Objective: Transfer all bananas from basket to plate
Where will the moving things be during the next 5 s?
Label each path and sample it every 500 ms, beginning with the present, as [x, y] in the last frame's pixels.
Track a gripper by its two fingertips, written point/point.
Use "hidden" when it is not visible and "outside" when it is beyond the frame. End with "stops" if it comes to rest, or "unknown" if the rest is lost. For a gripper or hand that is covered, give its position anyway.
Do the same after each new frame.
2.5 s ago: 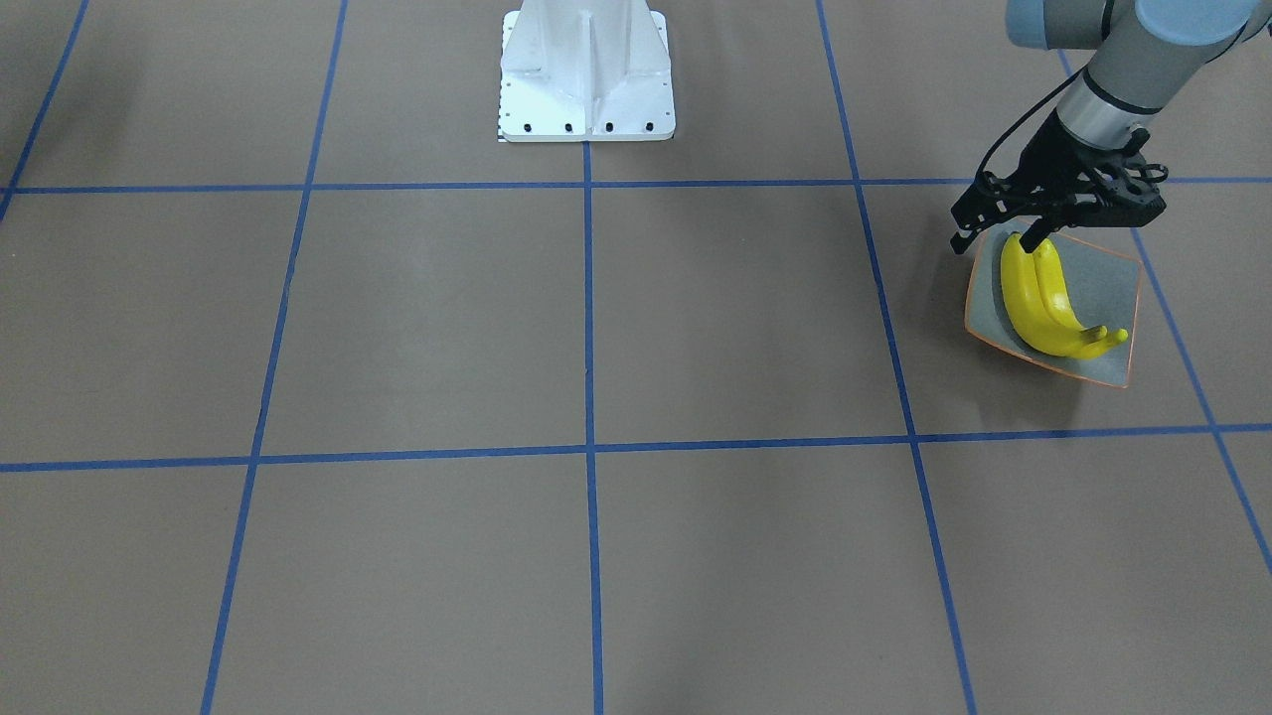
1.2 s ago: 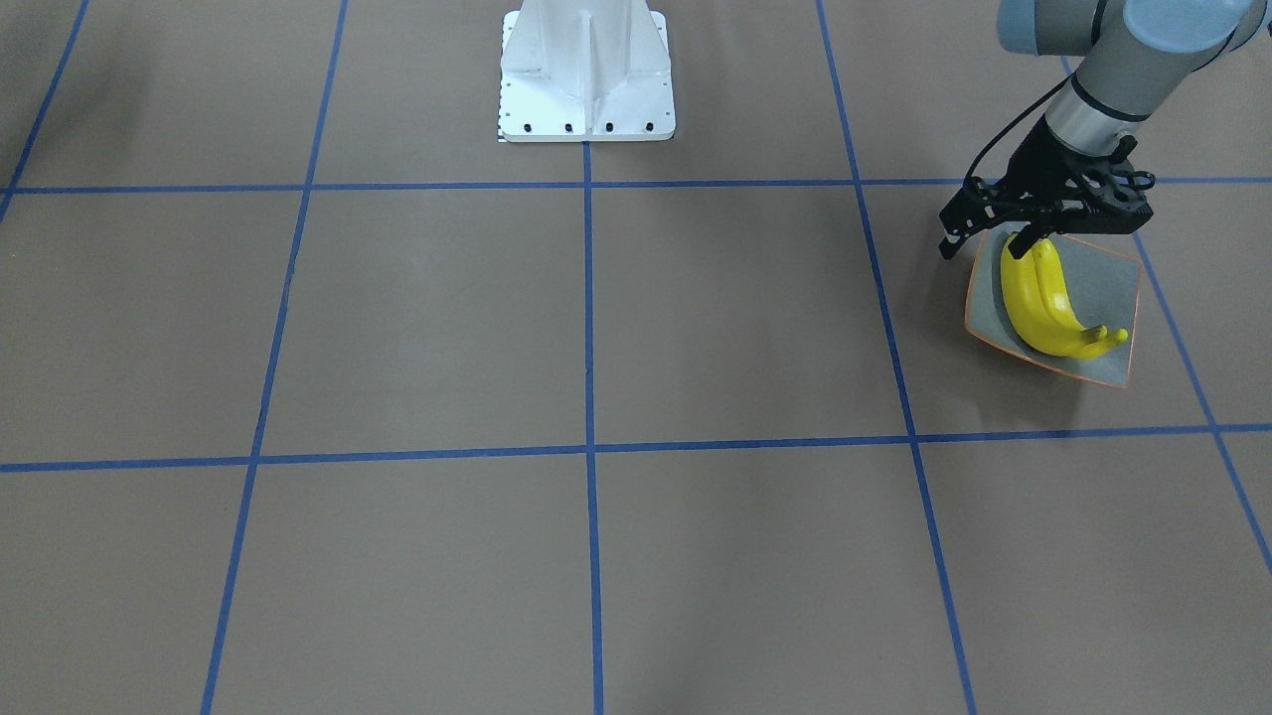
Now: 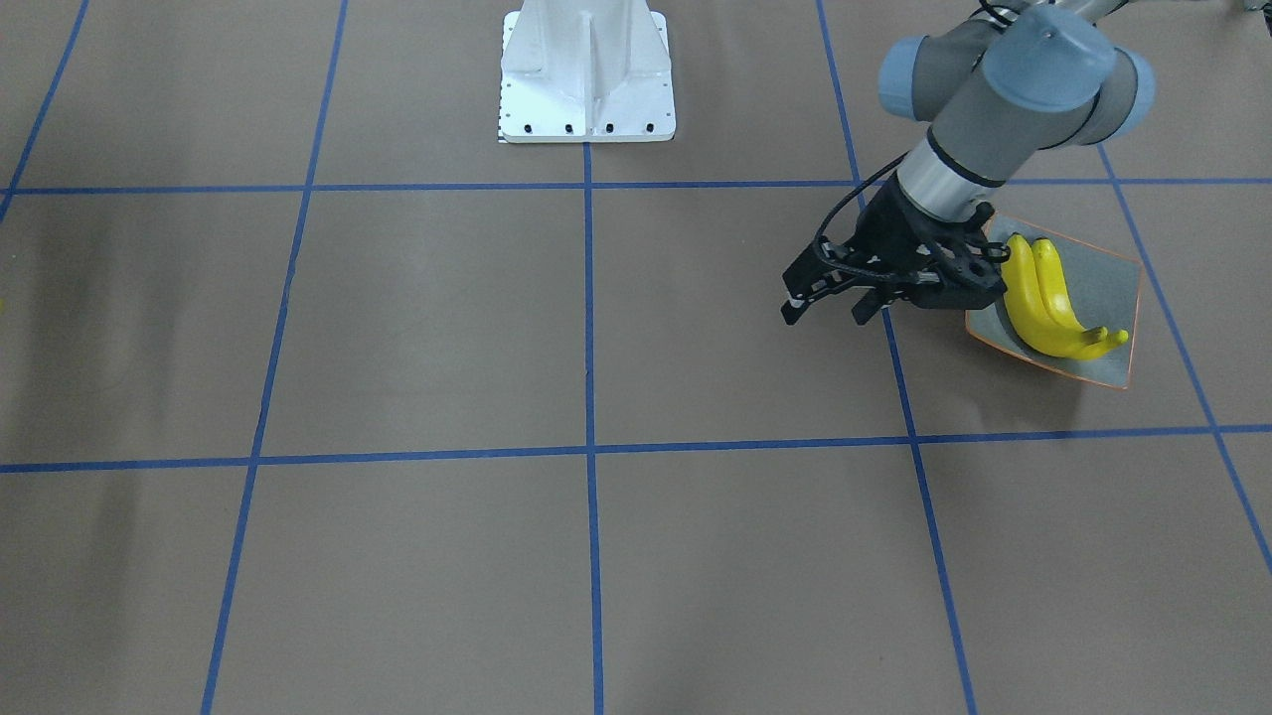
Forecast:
yellow banana: hidden hidden hidden [547, 294] [571, 289] [595, 283] [658, 285] [756, 295] [853, 305] [955, 313] [1061, 319]
robot's left gripper: [852, 320]/[787, 319] [762, 326]/[694, 323] [692, 311]/[624, 299] [642, 290]/[572, 272] [625, 281]/[555, 261] [617, 276]/[551, 259] [594, 276]/[563, 269] [598, 278]/[568, 273] [751, 308]/[724, 304] [989, 328]/[964, 324] [1077, 332]/[1048, 331]
robot's right gripper: outside [300, 326]/[272, 338] [487, 273]/[460, 287] [577, 232]/[550, 249] [602, 217]/[576, 236] [613, 211]/[586, 230] [614, 208]/[585, 230] [591, 183]/[532, 229] [489, 232]/[430, 267] [447, 259]/[387, 287] [441, 267]/[381, 294]

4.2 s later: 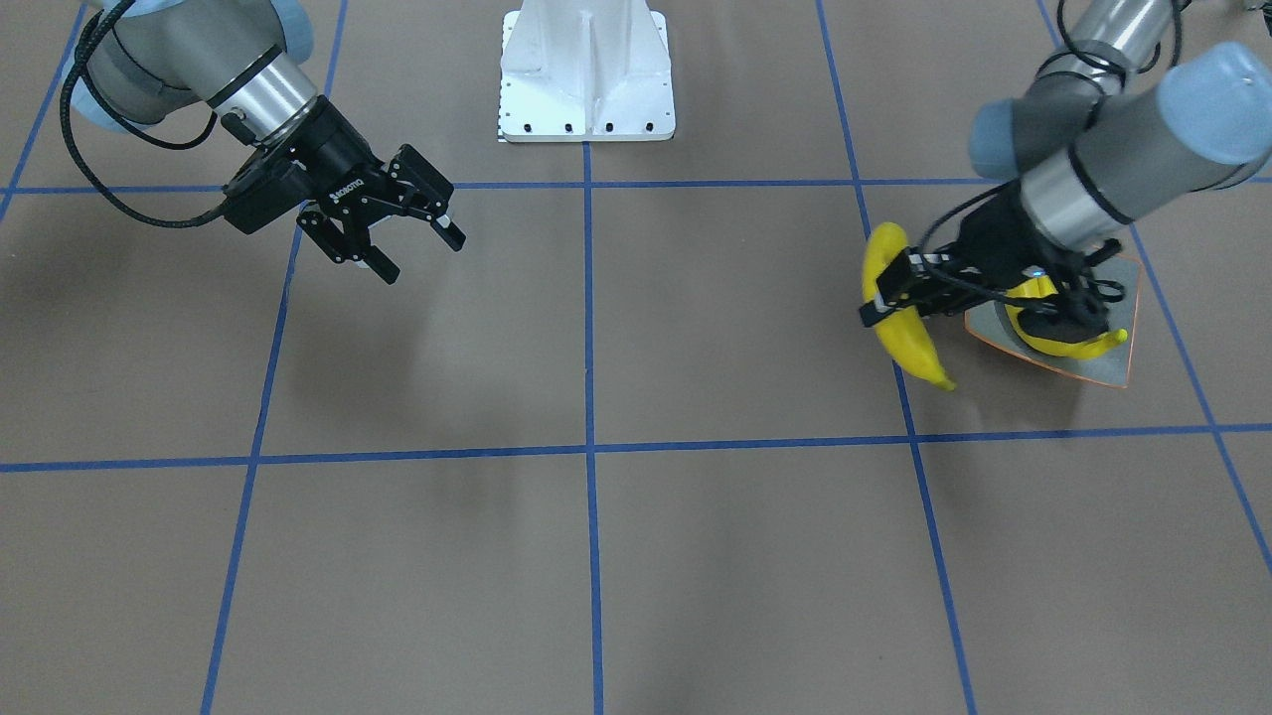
yellow banana: [898, 310] [1004, 316] [1102, 321] [1114, 312] [1125, 304] [1130, 298] [1123, 298] [1105, 292] [1075, 280] stops
robot's left gripper: [880, 324]/[855, 320] [1039, 330]/[1013, 328] [1112, 320]/[1079, 320] [1173, 297]/[1136, 299] [1147, 293]/[1111, 295] [1133, 293]/[1098, 295] [1129, 295]/[1095, 297] [1131, 297]/[1090, 299] [1144, 296]/[1067, 299] [1111, 284]/[1033, 280] [1071, 258]/[992, 251]
robot's right gripper: [459, 249]/[399, 280] [443, 264]/[382, 291] [440, 272]/[379, 298] [441, 279]/[380, 304] [443, 281]/[383, 305] [442, 281]/[382, 305] [442, 281]/[381, 305] [441, 281]/[381, 305] [442, 280]/[381, 303] [421, 271]/[361, 295] [255, 291]/[192, 309]

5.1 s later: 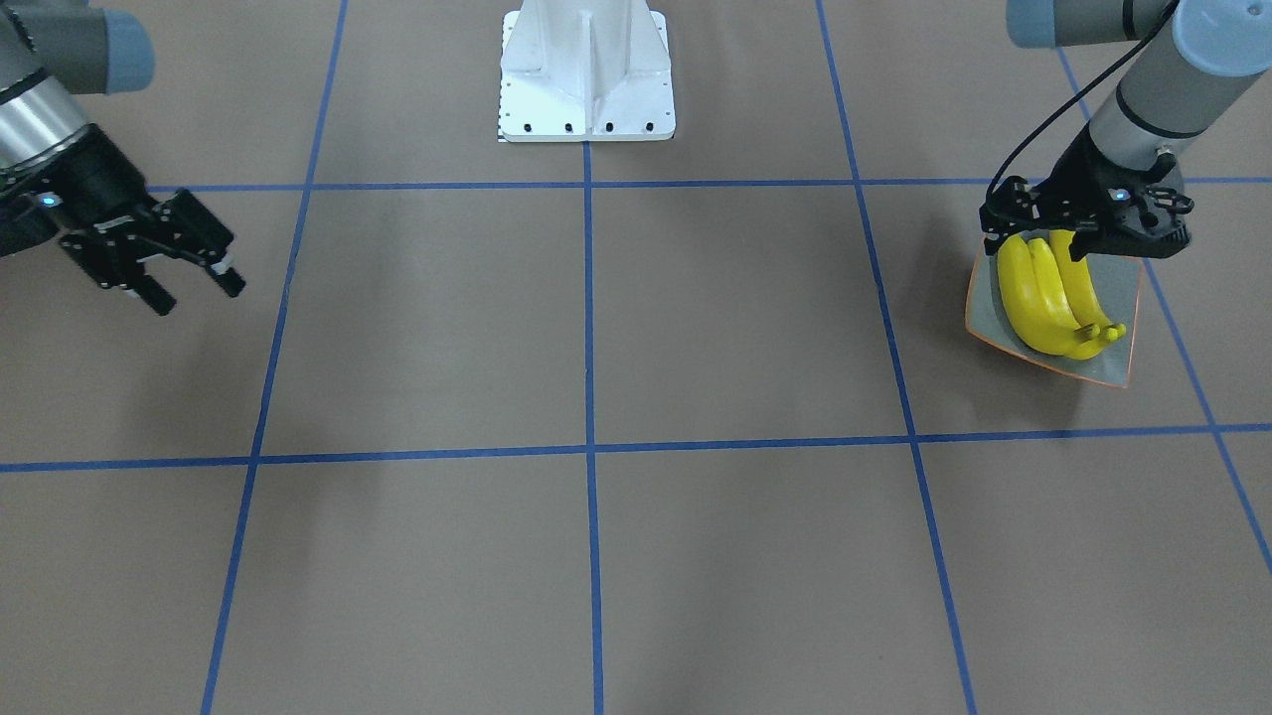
robot's right gripper: [228, 296]/[164, 312] outside outside outside outside outside outside outside outside outside outside

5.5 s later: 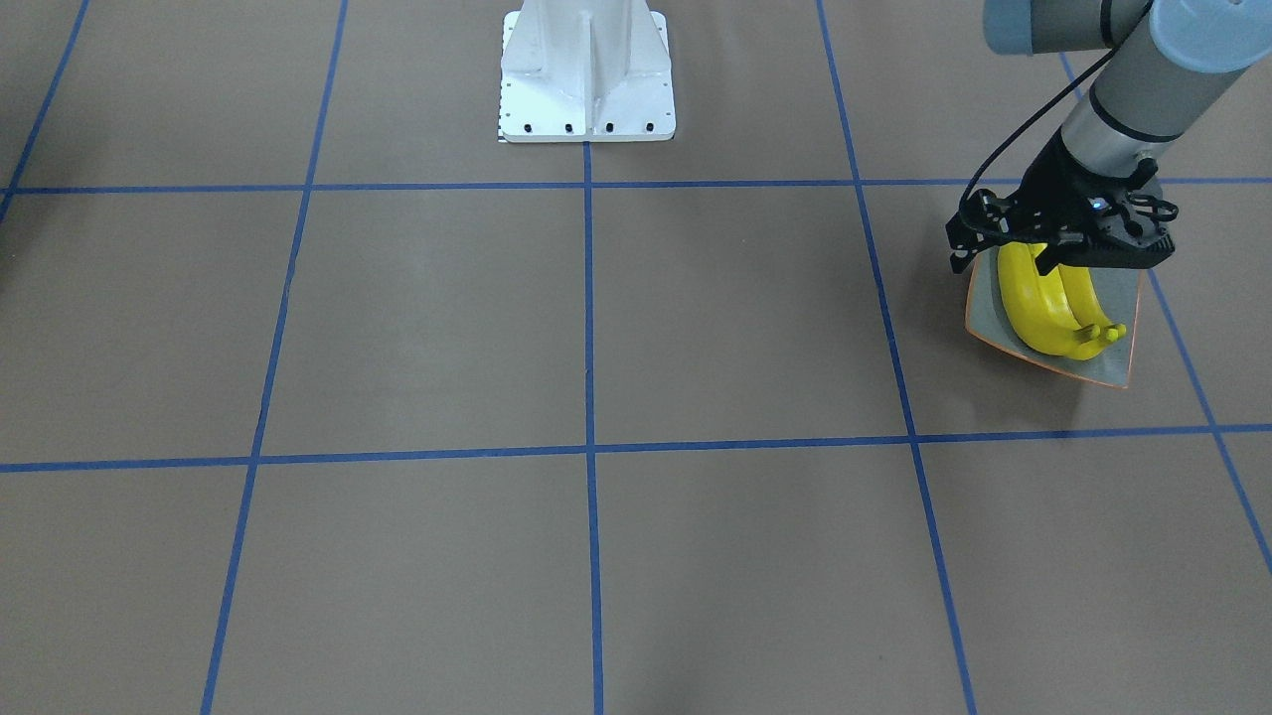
greenish-yellow banana: hidden [0, 350] [145, 390] [321, 402] [450, 371] [478, 355] [494, 341] [499, 338] [500, 338] [501, 338] [548, 345]
robot's left gripper: [1036, 270]/[957, 267] [974, 303]/[895, 302] [899, 324]/[824, 322] [795, 312]/[720, 307] [660, 313]/[579, 298] [574, 341]/[486, 323] [563, 353]/[474, 337] [548, 363]/[461, 350] [516, 353]/[462, 346] [501, 343]/[465, 340] [520, 351]/[485, 349]
robot's right gripper: outside outside [146, 384]/[125, 392] [416, 346]/[393, 354] [487, 322]/[464, 329] [504, 310]/[481, 317] [507, 296]/[484, 305] [512, 290]/[489, 299] [513, 291]/[490, 300] [509, 292]/[482, 302] [476, 263]/[422, 287]

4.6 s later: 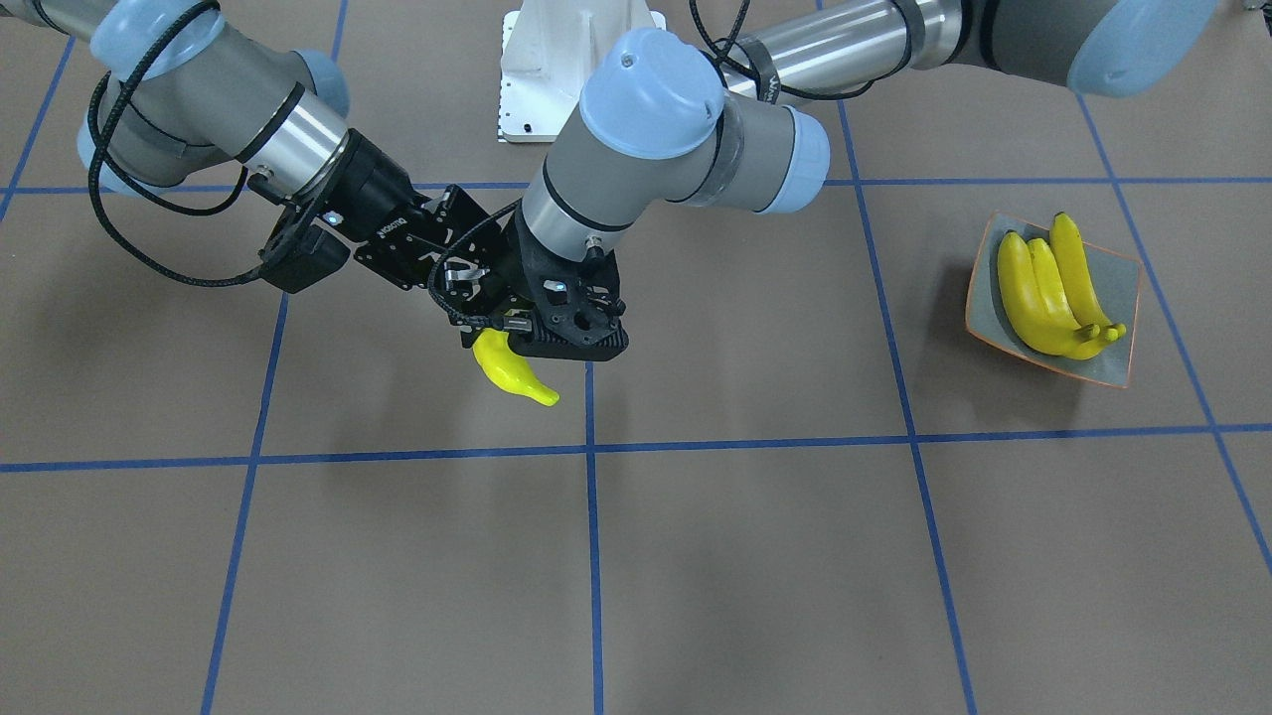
greenish-yellow banana: [501, 338] [566, 349] [686, 336] [819, 306] [939, 277] [991, 271] [1027, 269] [1019, 278] [1012, 286] stops
robot's left gripper: [501, 344]/[466, 341] [554, 357]/[522, 357] [731, 338]/[699, 339] [864, 312]/[832, 315] [950, 300]/[919, 307] [1003, 291]/[972, 298] [1022, 289]/[991, 297] [1037, 293]/[1007, 302] [1060, 286]/[987, 306] [1060, 288]/[982, 308] [1032, 296]/[948, 302]
robot's right gripper: [510, 284]/[470, 300] [458, 264]/[406, 288] [422, 283]/[372, 303] [415, 303]/[365, 321] [413, 310]/[364, 327] [413, 308]/[364, 326] [414, 304]/[366, 323] [415, 297]/[367, 319] [416, 292]/[368, 314] [405, 292]/[357, 315] [252, 320]/[204, 339]

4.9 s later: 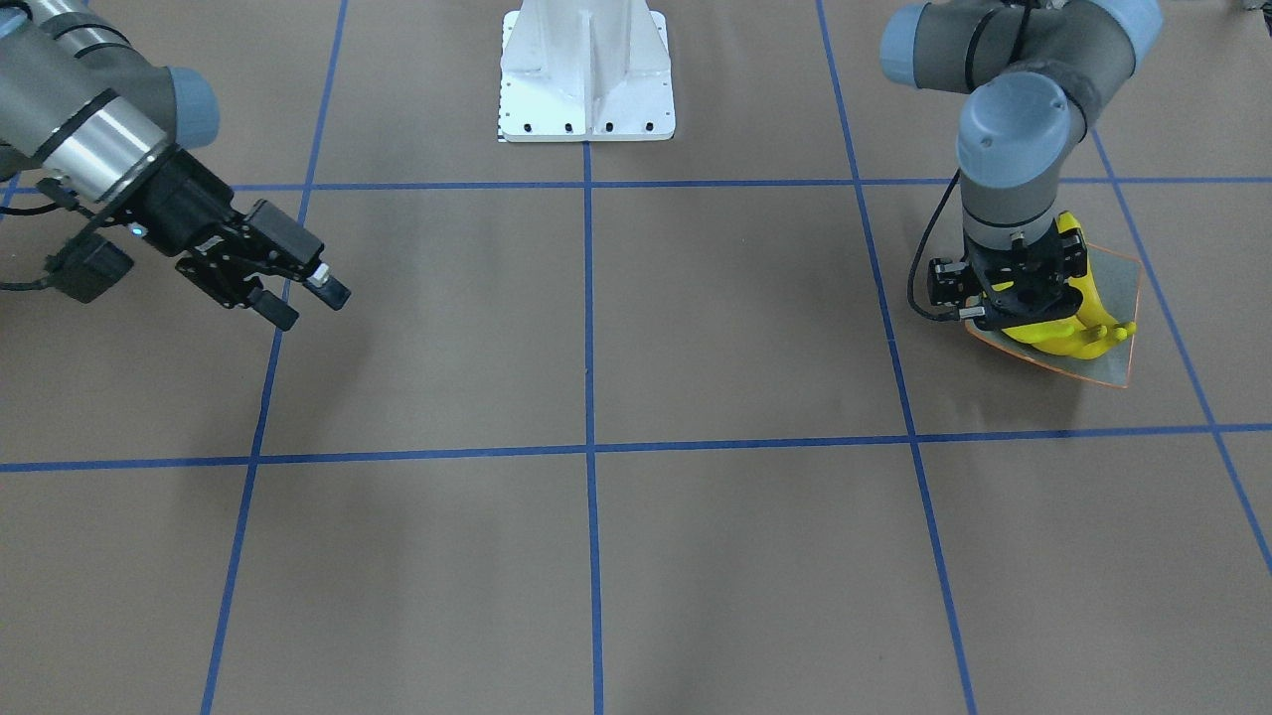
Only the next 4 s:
robot's left gripper: [1033, 296]/[950, 306] [1097, 293]/[1008, 284] [1245, 295]/[1153, 280] outside/[1245, 291] outside/[1240, 284] outside/[1230, 280] outside/[1230, 271] stops
robot's right gripper: [287, 315]/[241, 334] [88, 340]/[30, 353] outside outside outside outside outside outside outside

